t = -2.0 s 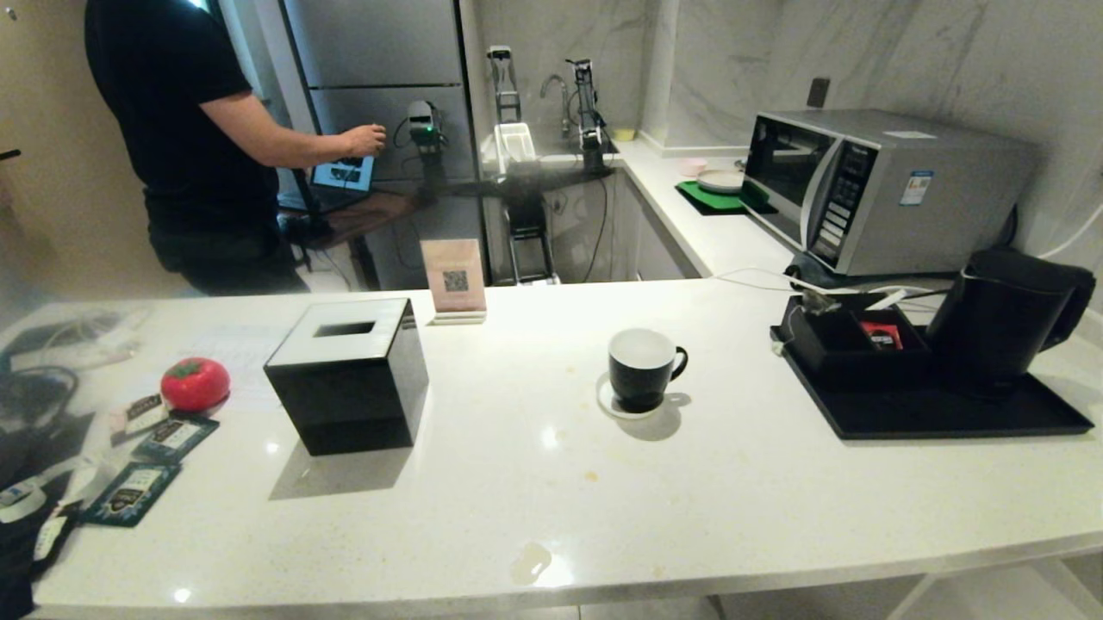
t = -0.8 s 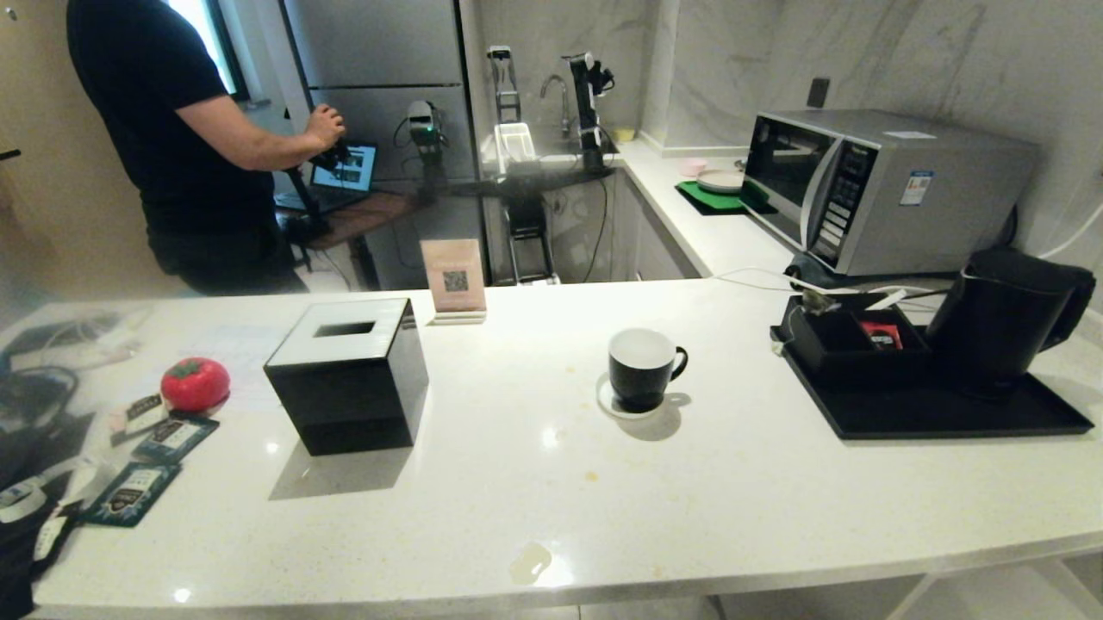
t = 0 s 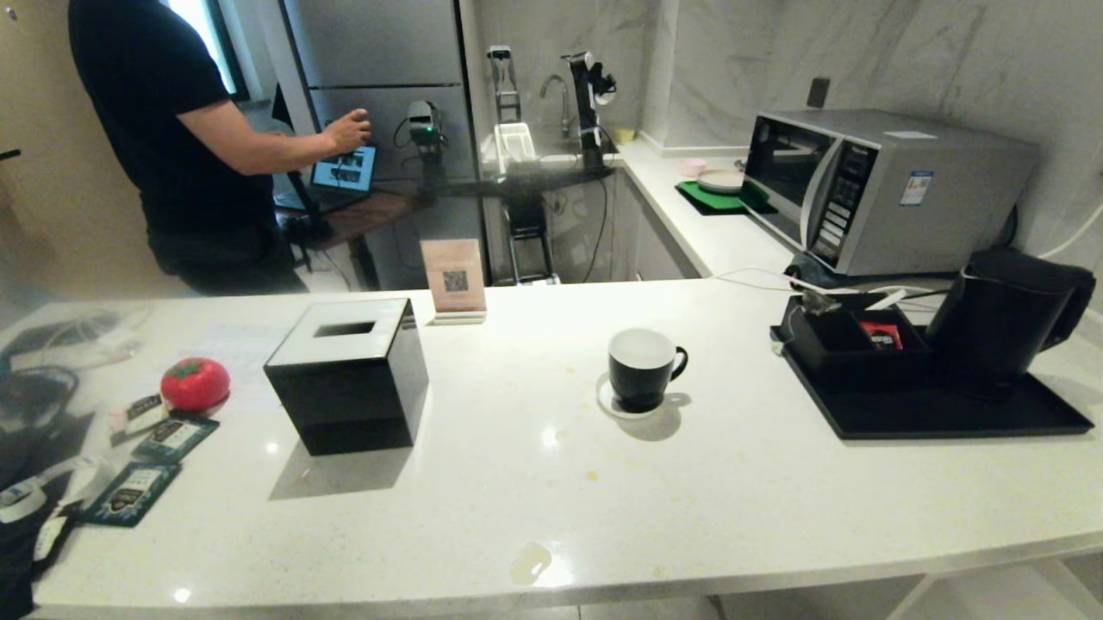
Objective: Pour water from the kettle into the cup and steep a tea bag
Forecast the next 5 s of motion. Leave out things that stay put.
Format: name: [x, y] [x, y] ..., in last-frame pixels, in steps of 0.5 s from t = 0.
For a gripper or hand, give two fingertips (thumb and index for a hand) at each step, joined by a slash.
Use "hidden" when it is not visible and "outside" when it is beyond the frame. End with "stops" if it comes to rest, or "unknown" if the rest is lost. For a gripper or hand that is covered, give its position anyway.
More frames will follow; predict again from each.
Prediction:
black electric kettle: [1003, 320] [993, 320] [975, 320] [954, 320] [933, 320] stops
black tray: [931, 381] [919, 381] [901, 381] [881, 381] [860, 381] stops
black tea bag organizer: [855, 344] [843, 344] [826, 344] [805, 343] [785, 343] stops
human hand on the right: [358, 119]/[367, 112] [366, 138]/[376, 135] [366, 143]/[376, 142] [362, 142]/[370, 140] [358, 140]/[365, 138] [359, 139]/[367, 137] [359, 136]/[367, 133] [355, 131]/[363, 126] [346, 127]/[355, 121] [357, 147]/[365, 145] [358, 155]/[367, 153]

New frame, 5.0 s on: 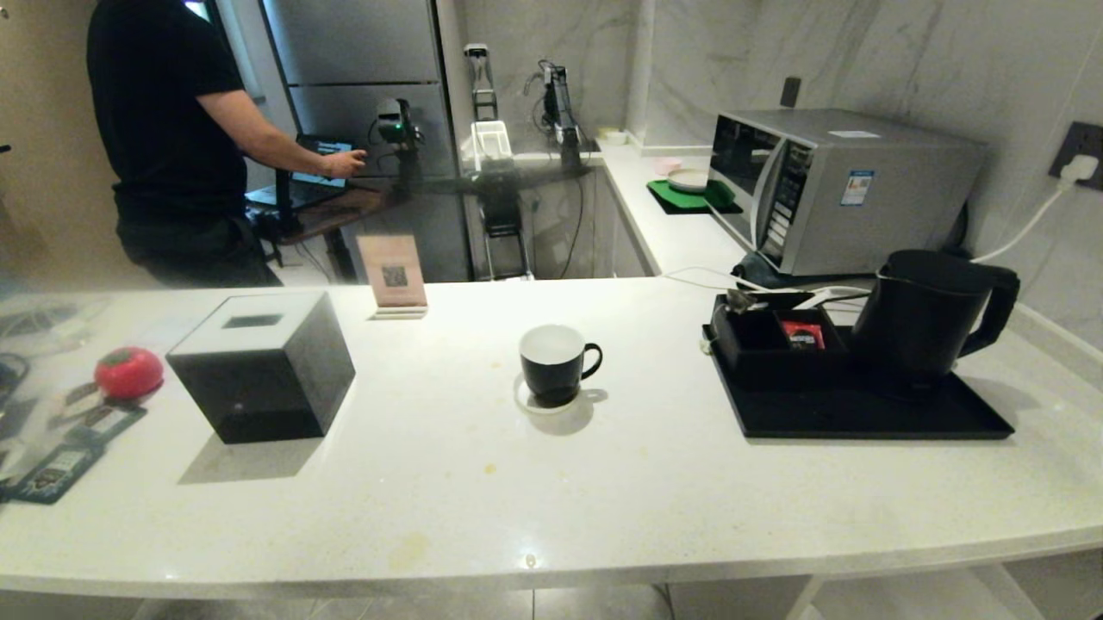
human hand on the right: [358, 155]/[367, 153] [364, 167]/[374, 166] [369, 172]/[379, 172] [372, 173]/[382, 173] [374, 174]/[384, 174] [375, 174]/[384, 175] [368, 164]/[378, 168] [358, 152]/[370, 159] [348, 139]/[361, 149] stops
robot's right gripper: outside outside outside [1071, 381]/outside [1021, 357]/[1101, 370] [1005, 333]/[1098, 347] [1001, 328]/[1098, 343] [997, 313]/[1093, 328] [990, 309]/[1084, 321] [989, 291]/[1081, 302] [988, 287]/[1079, 298]

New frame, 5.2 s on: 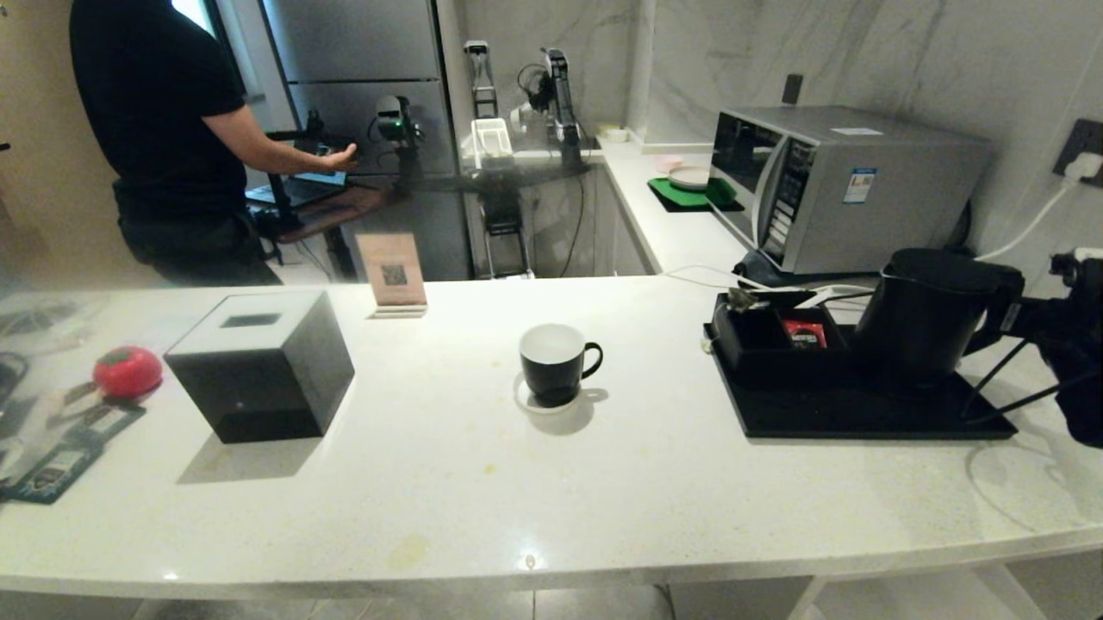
black electric kettle: [927, 320] [934, 317] [941, 314] [947, 312] [951, 311] [956, 311] [964, 316] [975, 321] [974, 314] [955, 312] [916, 315]
human hand on the right: [352, 145]/[355, 153] [347, 142]/[353, 146] [343, 138]/[351, 139] [341, 137]/[351, 134] [349, 143]/[359, 141] [356, 149]/[366, 147] [360, 153]/[370, 151] [359, 152]/[369, 151] [350, 140]/[361, 137] [334, 119]/[344, 112] [323, 108]/[333, 101]
robot's right gripper: [990, 287]/[1075, 297] [1014, 288]/[1049, 293] [1019, 284]/[1042, 288] [1021, 278]/[1045, 281] [1026, 279]/[1049, 284] [1035, 284]/[1058, 289] [1051, 287]/[1075, 293] [1061, 282]/[1086, 289] [1070, 278]/[1096, 285] [1046, 269]/[1071, 276] [999, 261]/[1023, 266]

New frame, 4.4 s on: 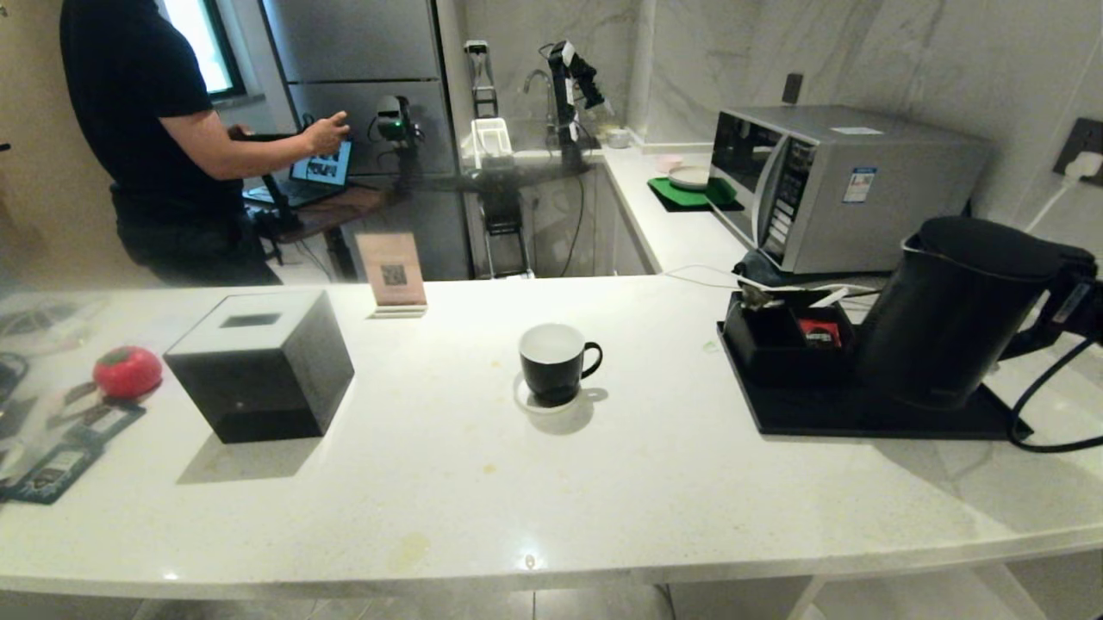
black electric kettle: [963, 312] [924, 314] [889, 318] [886, 327] [887, 331] [891, 336] [895, 341] stops
black tray: [872, 379] [872, 379] [872, 379] [872, 379] [872, 379] [872, 379] [872, 379] [876, 379] [931, 379] [952, 374] [953, 374]
black tea bag organizer: [794, 341] [794, 341] [794, 341] [794, 341] [794, 341] [794, 341] [794, 341] [798, 341] [855, 341] hidden hidden
human hand on the right: [336, 121]/[346, 114] [325, 110]/[335, 104] [310, 105]/[321, 98] [271, 131]/[282, 126] [265, 135]/[275, 133] [267, 144]/[278, 142] [272, 155]/[283, 153] [278, 166]/[290, 164] [314, 171]/[326, 169] [315, 248]/[329, 256] outside
human hand on the left: outside outside outside outside outside outside outside [300, 212]/[317, 210] outside [305, 171]/[322, 162] [310, 171]/[322, 155]
robot's right gripper: [1053, 272]/[1079, 279] [1010, 261]/[1035, 266] [970, 266]/[994, 271] [970, 275]/[995, 279] [976, 279]/[1000, 283] [981, 287]/[1006, 292] stops

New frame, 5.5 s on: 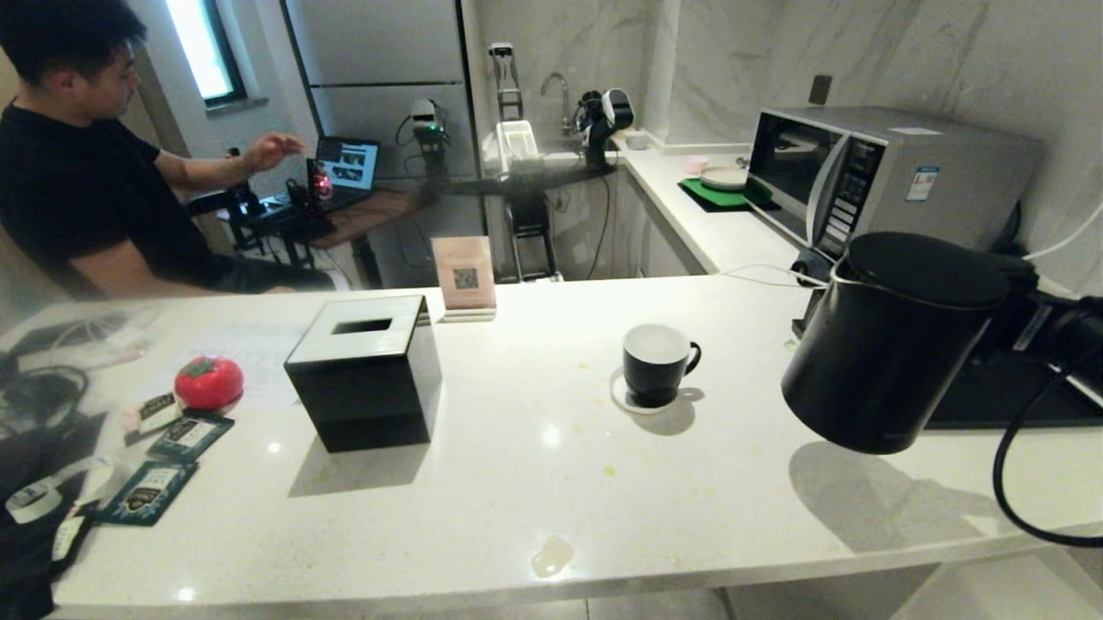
black electric kettle: [898, 341] [896, 336] [882, 325] [858, 323] [836, 313] [817, 303] [811, 305] [799, 302] [786, 298] [774, 294] [769, 294]
human hand on the left: [284, 155]/[303, 145] outside [136, 38]/[131, 17] outside outside outside outside outside outside outside outside
robot's right gripper: [984, 284]/[1010, 288] [974, 275]/[1000, 278] [957, 269]/[982, 271] [929, 260]/[955, 261] [901, 251]/[925, 251] [881, 240]/[905, 238] [869, 239]/[891, 235] [849, 234]/[871, 229] [835, 230]/[856, 222] [817, 224]/[837, 216] [812, 227]/[832, 218]

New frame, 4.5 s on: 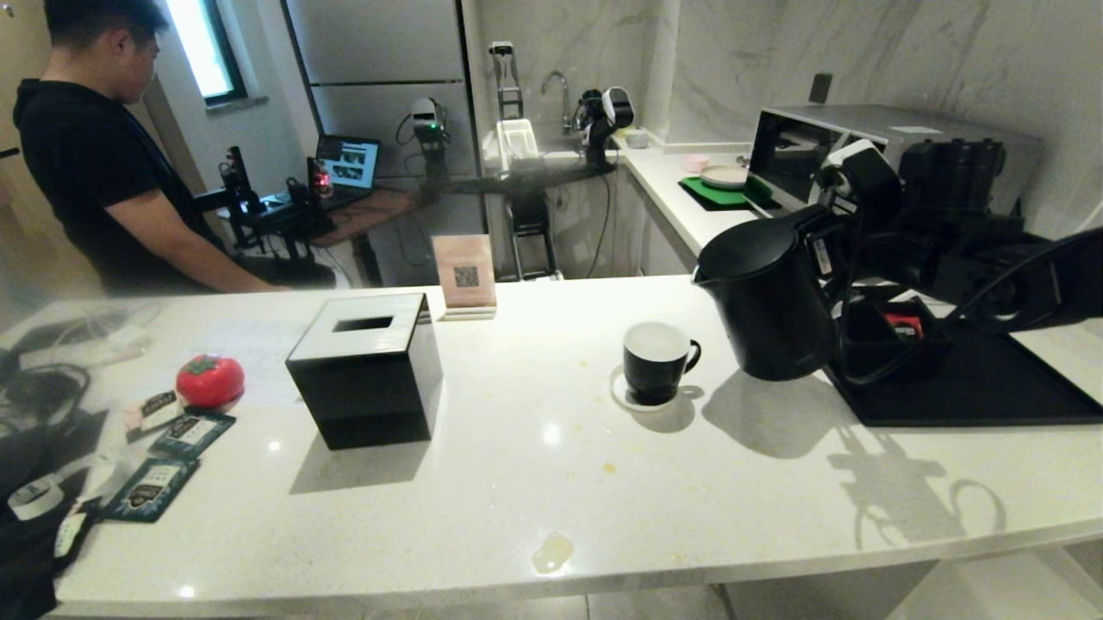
black electric kettle: [774, 294] [770, 294] [765, 293] [760, 293] [754, 295] [749, 287] [744, 285] [741, 282] [741, 279] [739, 284] [738, 289]
robot's right gripper: [818, 224]/[839, 216] [813, 227]/[832, 218] [808, 222]/[827, 211] [796, 220]/[814, 209] [785, 214]/[803, 201] [777, 212]/[794, 198] [770, 207]/[786, 193] [765, 203]/[781, 188] stops

